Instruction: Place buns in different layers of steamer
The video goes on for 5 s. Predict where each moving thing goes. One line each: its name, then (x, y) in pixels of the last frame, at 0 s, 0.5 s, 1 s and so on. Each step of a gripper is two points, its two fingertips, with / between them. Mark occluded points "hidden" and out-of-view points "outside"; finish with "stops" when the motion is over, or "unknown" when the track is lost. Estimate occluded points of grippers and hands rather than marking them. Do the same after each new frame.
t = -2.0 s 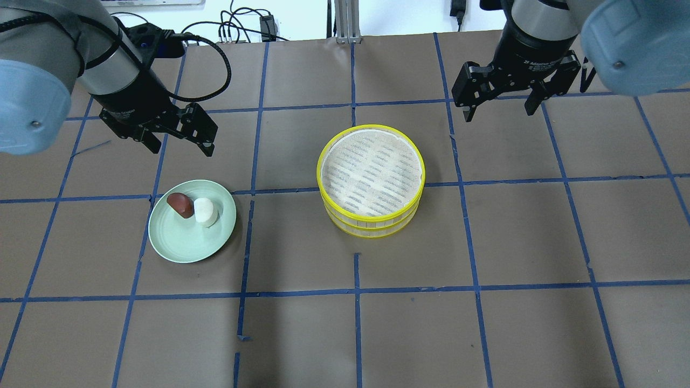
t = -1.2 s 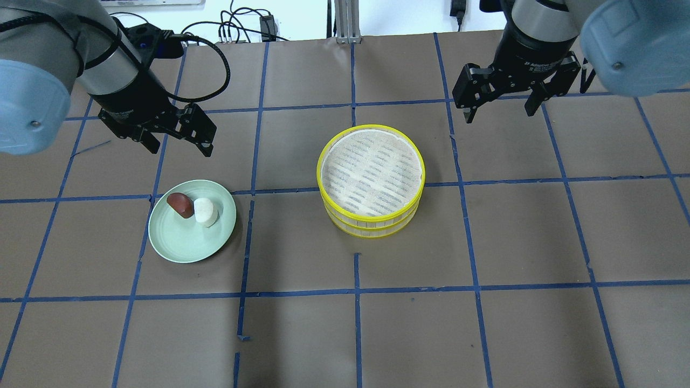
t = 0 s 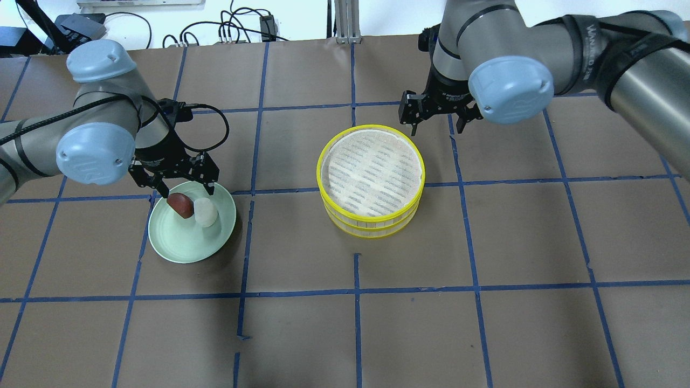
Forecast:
yellow-rimmed steamer tier with cloth liner: (371, 176) (371, 176) (371, 176) (369, 174) (367, 170) (381, 158) (418, 136) (451, 128) (460, 127) stops
white bun: (205, 211) (205, 211) (205, 211) (205, 211) (206, 209) (208, 204) (221, 193) (270, 178) (314, 170) (339, 163) (363, 156)
robot's left gripper: (168, 195)/(210, 192) (183, 208)/(222, 201) (189, 211)/(224, 204) (199, 214)/(219, 211) (204, 213)/(213, 211) (203, 205)/(205, 205) (215, 192)/(217, 191) (284, 172)/(285, 171) (345, 167)/(346, 166) (335, 166)/(359, 155) (243, 142)/(284, 135)
robot's right gripper: (415, 130)/(458, 128) (400, 156)/(440, 156) (404, 165)/(435, 165) (410, 167)/(427, 167) (419, 165)/(423, 165) (426, 156)/(430, 156) (480, 128)/(484, 128) (515, 120)/(520, 119) (527, 117)/(532, 117) stops

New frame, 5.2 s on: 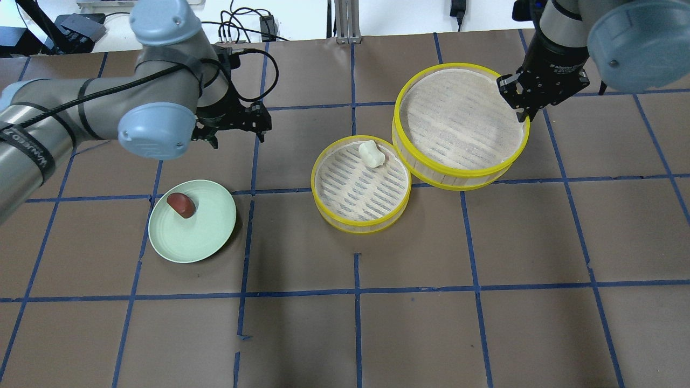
yellow-rimmed steamer tier with cloth liner: (461, 126) (447, 126) (420, 128) (376, 136) (356, 142) (356, 152) (358, 161) (359, 166) stops
brown bun: (181, 205) (181, 205) (181, 205) (181, 205) (181, 205) (182, 206) (182, 208) (194, 197) (223, 179) (248, 164) (265, 150)
robot's left gripper: (218, 146)/(260, 140) (177, 182)/(220, 175) (167, 202)/(209, 195) (162, 205)/(204, 199) (169, 204)/(205, 199) (180, 209)/(190, 208) (180, 210)/(183, 209) (177, 202)/(180, 202) (220, 178)/(223, 177) (247, 159)/(249, 158) (274, 145)/(277, 144)
robot's right gripper: (521, 117)/(525, 117) (513, 117)/(518, 117) (469, 126)/(473, 126) (420, 134)/(424, 134) (407, 142)/(411, 143) (408, 153)/(412, 153) (411, 160)/(415, 161) (411, 165)/(415, 165) (411, 167)/(415, 167) stops

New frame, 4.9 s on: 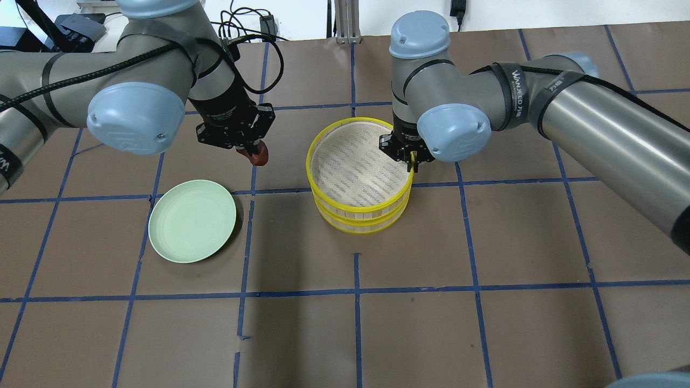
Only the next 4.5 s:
brown bun: (257, 153) (289, 143) (309, 149) (341, 160) (363, 164) (385, 167) (395, 168) stops
robot's left gripper: (265, 149)/(267, 148) (283, 142)/(285, 142) (309, 139)/(311, 138) (319, 141)/(338, 132) (294, 138)/(336, 119) (230, 139)/(275, 128) (171, 148)/(221, 137) (152, 153)/(206, 143) stops
robot's right gripper: (411, 169)/(415, 169) (411, 170)/(416, 171) (406, 156)/(446, 157) (463, 129)/(513, 129) (474, 125)/(526, 125) (473, 126)/(525, 126) (472, 126)/(525, 126) (470, 123)/(522, 123) (471, 123)/(526, 124) (479, 124)/(537, 126)

